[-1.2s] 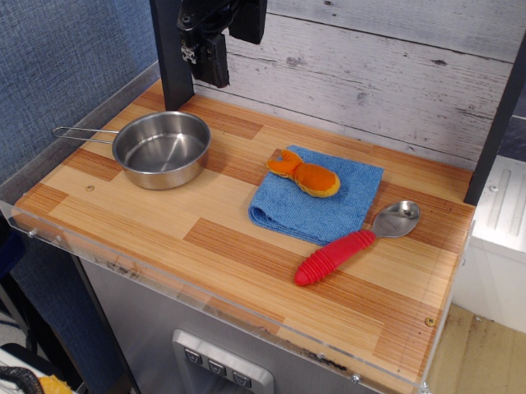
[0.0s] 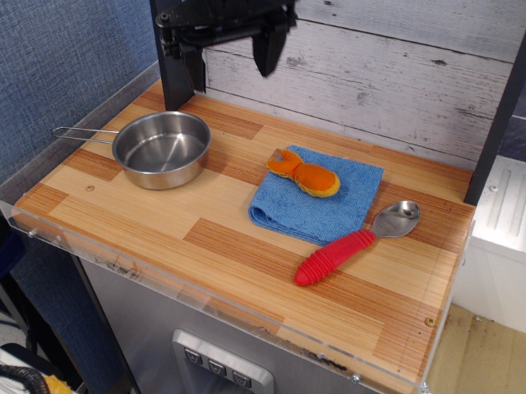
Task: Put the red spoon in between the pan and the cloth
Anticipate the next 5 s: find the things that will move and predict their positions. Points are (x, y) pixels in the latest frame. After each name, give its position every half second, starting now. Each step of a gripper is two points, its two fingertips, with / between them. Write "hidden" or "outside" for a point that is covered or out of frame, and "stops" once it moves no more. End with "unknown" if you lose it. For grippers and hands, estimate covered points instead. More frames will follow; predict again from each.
red-handled spoon: (359, 242) (359, 242) (359, 242) (359, 242) (359, 242) (359, 242) (361, 244) (370, 243) (381, 231) (332, 199) (283, 166)
black robot gripper: (200, 90)/(265, 76) (244, 140)/(303, 147) (288, 189)/(341, 218) (304, 219)/(351, 256) (302, 236)/(344, 271) (299, 254)/(336, 287) (302, 270)/(326, 291) (310, 268)/(333, 290) (317, 255)/(342, 280) (281, 231)/(311, 247) (245, 207)/(281, 215)

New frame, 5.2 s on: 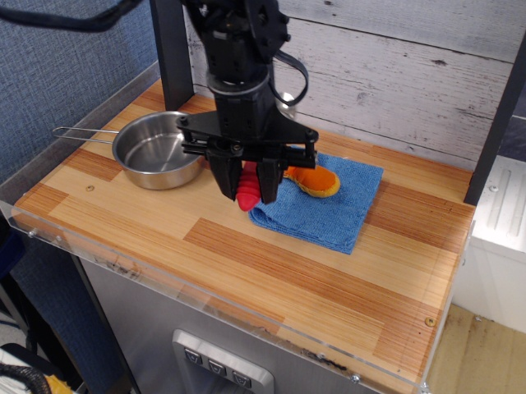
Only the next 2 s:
red-handled spoon: (264, 153) (242, 165) (234, 174) (240, 174) (241, 172)
black robot gripper: (230, 198)/(269, 202) (213, 211)/(250, 213) (208, 219)/(243, 220) (215, 216)/(248, 218) (216, 213)/(248, 215)

